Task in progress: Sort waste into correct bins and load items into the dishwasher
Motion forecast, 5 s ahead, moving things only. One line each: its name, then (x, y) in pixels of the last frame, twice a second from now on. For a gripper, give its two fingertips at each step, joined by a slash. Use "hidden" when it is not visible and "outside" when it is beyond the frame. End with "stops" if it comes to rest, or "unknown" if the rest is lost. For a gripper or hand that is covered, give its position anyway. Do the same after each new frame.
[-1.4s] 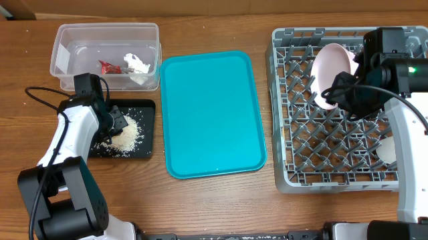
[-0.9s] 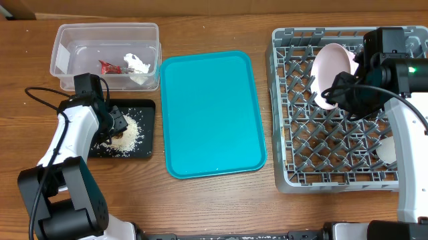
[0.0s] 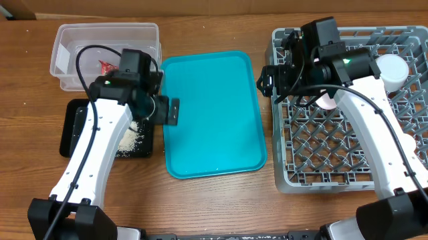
robot's left gripper: (142, 117)/(175, 118) (126, 134)/(162, 132) (112, 131)/(151, 131) (91, 158)/(134, 151) (92, 169)/(135, 162) stops
robot's right gripper: (259, 87)/(291, 86) (287, 104)/(320, 108) (310, 94)/(346, 99) (326, 125)/(367, 128) (326, 132)/(367, 136) (326, 132)/(367, 136) (325, 133)/(364, 134) (314, 138)/(352, 132) (313, 132)/(352, 124) (301, 138)/(335, 132) (300, 138)/(334, 132)

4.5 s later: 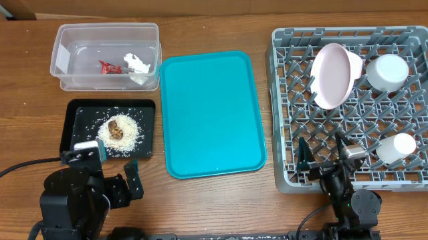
robot's left gripper: (93, 169)/(136, 162) (93, 169)/(136, 162) (93, 169)/(136, 162) (93, 169)/(136, 162) (96, 170)/(138, 163) (115, 154)/(150, 150) (114, 136)/(149, 134) (123, 141)/(158, 142) stops

